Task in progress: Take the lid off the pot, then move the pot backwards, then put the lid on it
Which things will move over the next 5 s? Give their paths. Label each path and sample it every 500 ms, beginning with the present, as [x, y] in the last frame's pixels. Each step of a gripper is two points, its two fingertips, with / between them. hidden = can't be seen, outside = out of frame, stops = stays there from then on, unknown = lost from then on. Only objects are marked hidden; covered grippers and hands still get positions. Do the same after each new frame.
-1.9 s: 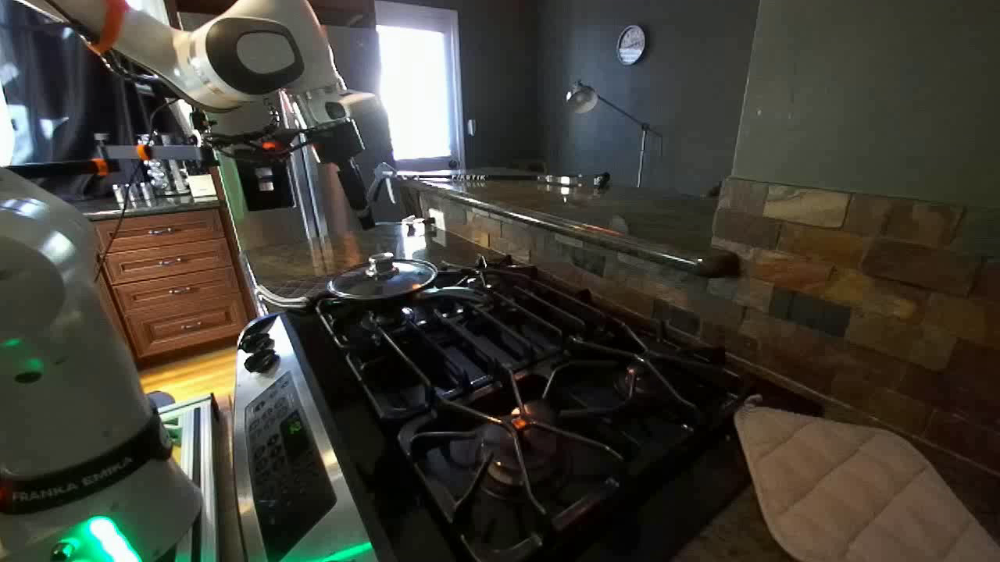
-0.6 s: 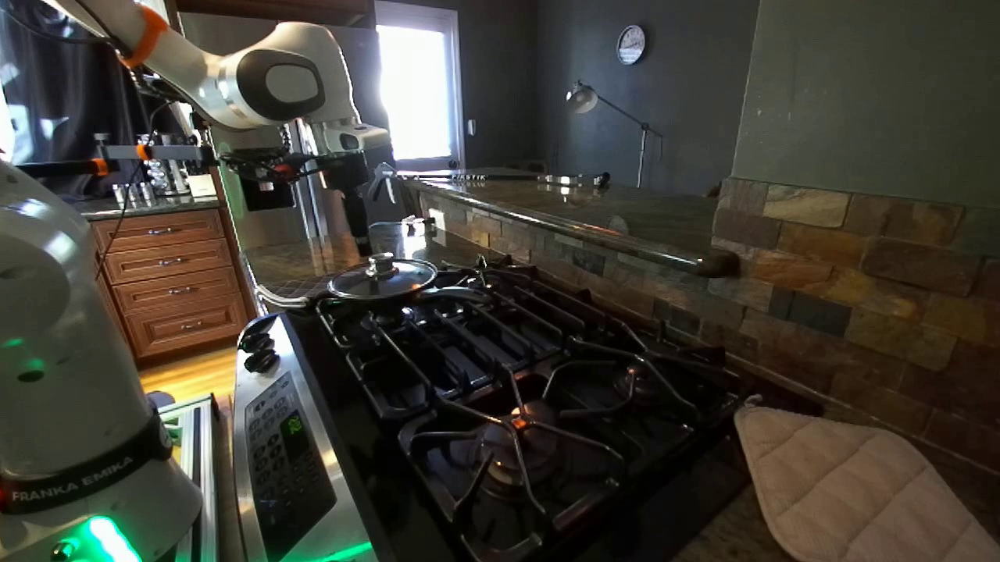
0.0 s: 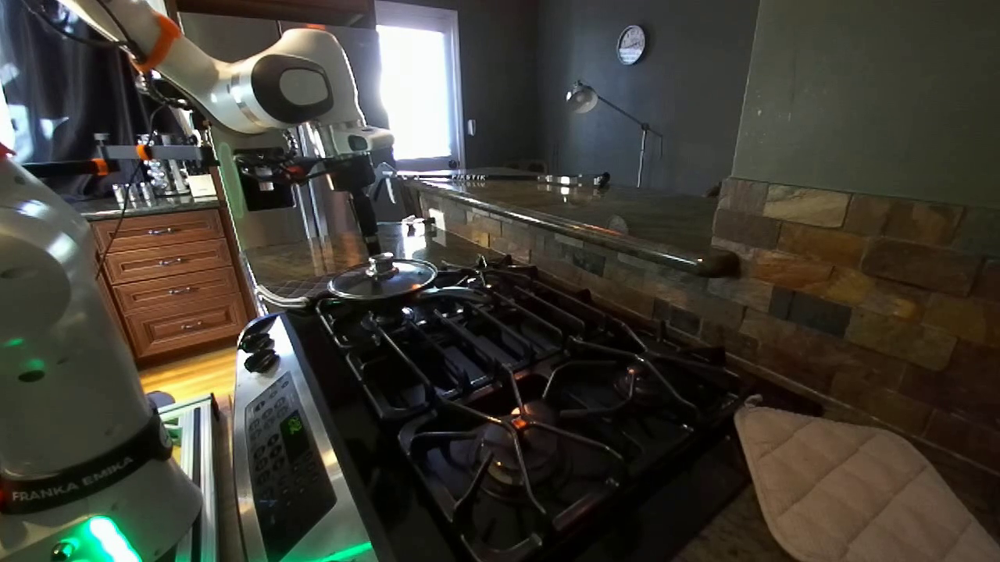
glass lid with metal knob: [383, 276] [383, 276] [383, 276] [383, 276] [383, 276] [384, 275] [387, 267] [384, 263] [375, 274] [367, 285] [368, 292]
gripper: [377, 254]/[371, 242] [380, 259]/[372, 249] [383, 266]/[377, 258] [386, 263]/[378, 253] [386, 266]/[381, 260] [387, 264]/[383, 258] [391, 252]/[388, 246] [386, 245]/[385, 239] [369, 250]/[375, 244] [364, 267]/[377, 260] [363, 272]/[378, 265]

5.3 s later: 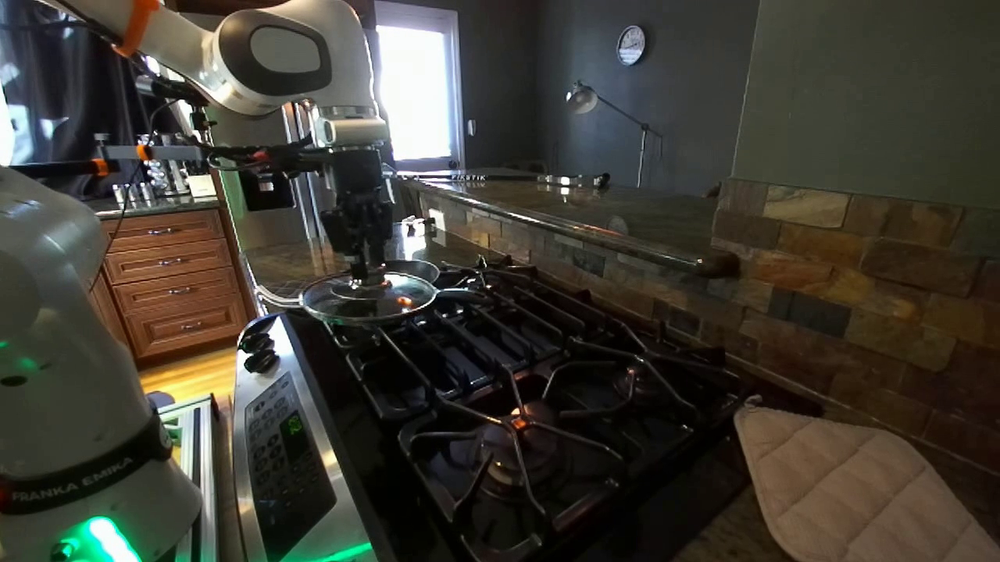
glass lid with metal knob: [369, 297] [376, 311] [402, 321] [415, 332] [424, 342] [434, 351] stops
gripper: [364, 278]/[380, 271] [372, 292]/[392, 285] [402, 298]/[420, 289] [408, 313]/[425, 304] [421, 324]/[438, 314] [430, 336]/[448, 324] [428, 335]/[457, 318] [429, 312]/[462, 290] [421, 299]/[447, 277] [424, 302]/[444, 279] [436, 299]/[451, 279]

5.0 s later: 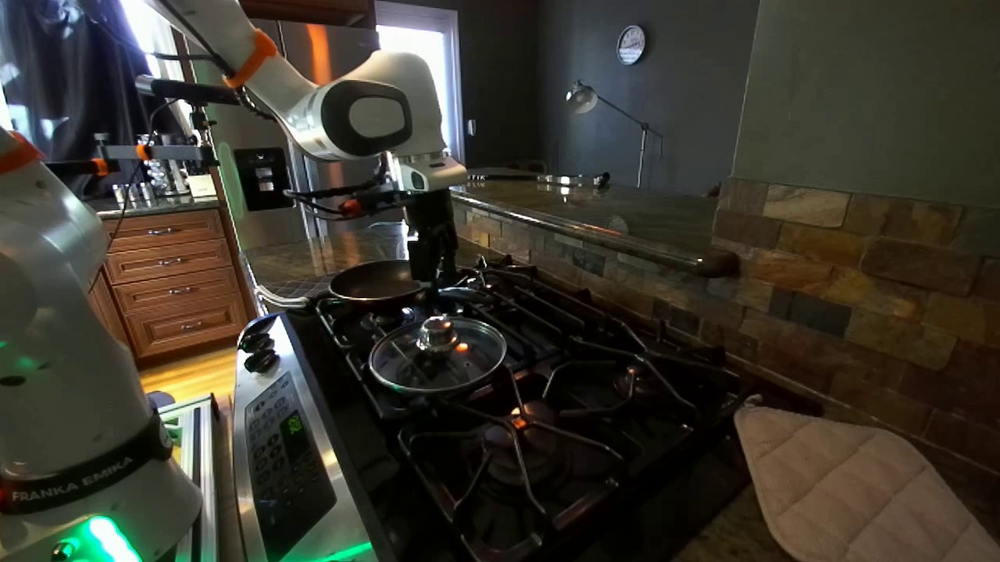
dark frying pan: [391, 286] [391, 286] [380, 288] [377, 290] [377, 290] [378, 290] [384, 288] [402, 284] [420, 280] [430, 277] [437, 275]
gripper: [436, 299]/[451, 279] [442, 305]/[453, 288] [447, 309]/[453, 300] [442, 311]/[456, 293] [431, 307]/[446, 290] [428, 309]/[437, 300] [432, 307]/[442, 298] [441, 308]/[456, 300] [451, 301]/[469, 294] [455, 300]/[472, 292] [460, 297]/[478, 289]

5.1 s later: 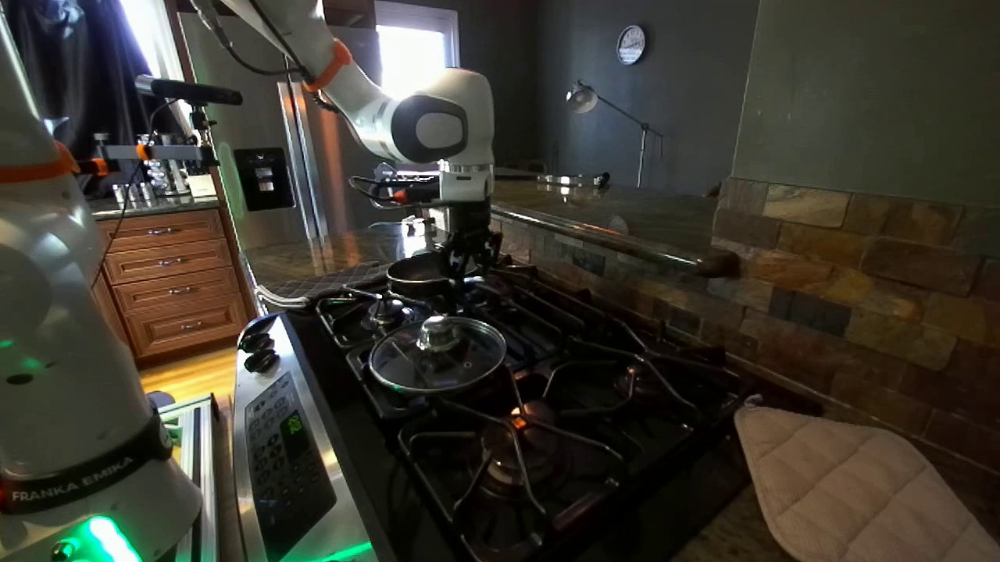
dark frying pan: [437, 275] [455, 268] [465, 264] [473, 262] stops
gripper: [462, 296]/[481, 289] [479, 292]/[497, 285] [488, 286]/[505, 280] [497, 287]/[514, 280] [496, 288]/[519, 279] [497, 277]/[530, 264] [489, 262]/[523, 247] [461, 261]/[485, 245] [444, 277]/[450, 258] [437, 295]/[431, 274] [435, 309]/[423, 286]

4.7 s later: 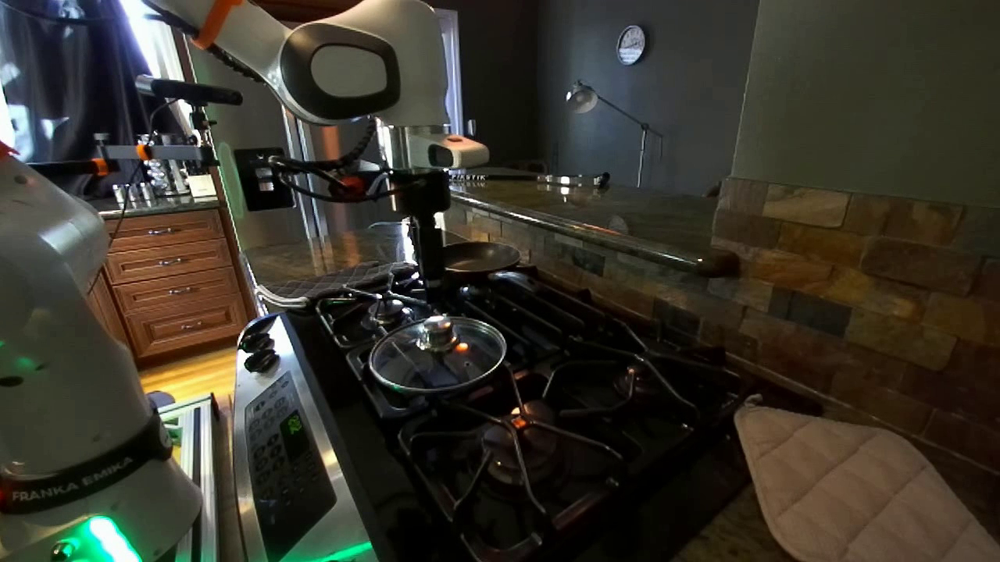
glass lid with metal knob: [437, 354] [437, 354] [437, 354] [437, 354] [437, 354] [437, 354] [437, 354] [439, 353] [440, 351] [446, 330] [450, 287]
gripper: [436, 302]/[427, 280] [437, 315]/[423, 292] [438, 319]/[424, 295] [436, 328]/[422, 303] [440, 338]/[429, 311] [441, 346]/[430, 320] [444, 346]/[436, 324] [445, 341]/[438, 326] [447, 339]/[441, 326] [455, 319]/[448, 307] [457, 274]/[450, 264]

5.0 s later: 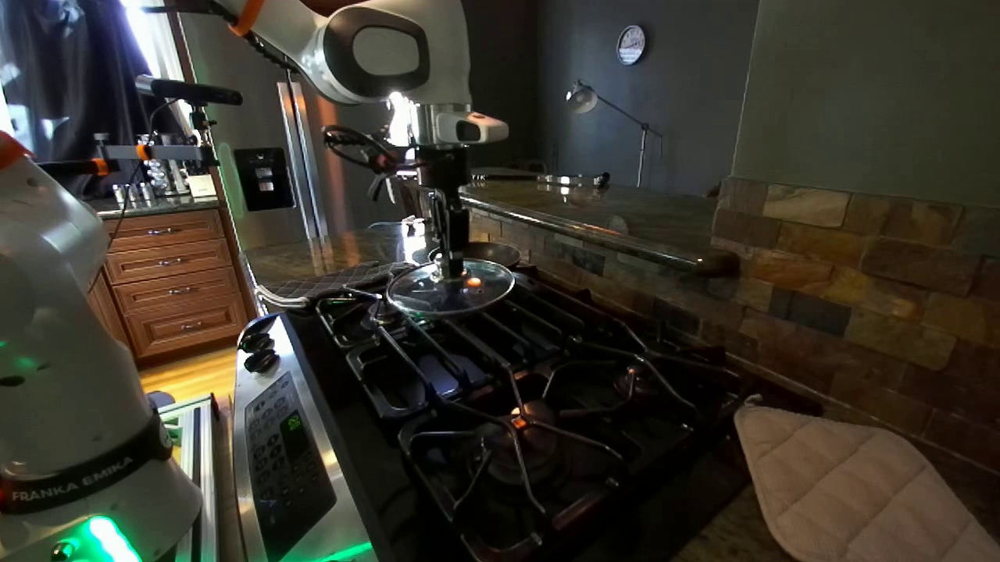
glass lid with metal knob: [450, 287] [454, 250] [457, 242] [458, 245] [462, 240] [469, 240] [470, 244] [473, 250] stops
gripper: [457, 274]/[450, 264] [460, 231]/[451, 225] [463, 227]/[454, 222] [464, 230]/[455, 224] [468, 227]/[458, 222] [476, 227]/[464, 222] [478, 231]/[466, 227] [482, 237]/[469, 233] [482, 242]/[469, 238] [492, 233]/[467, 226] [493, 233]/[469, 226]

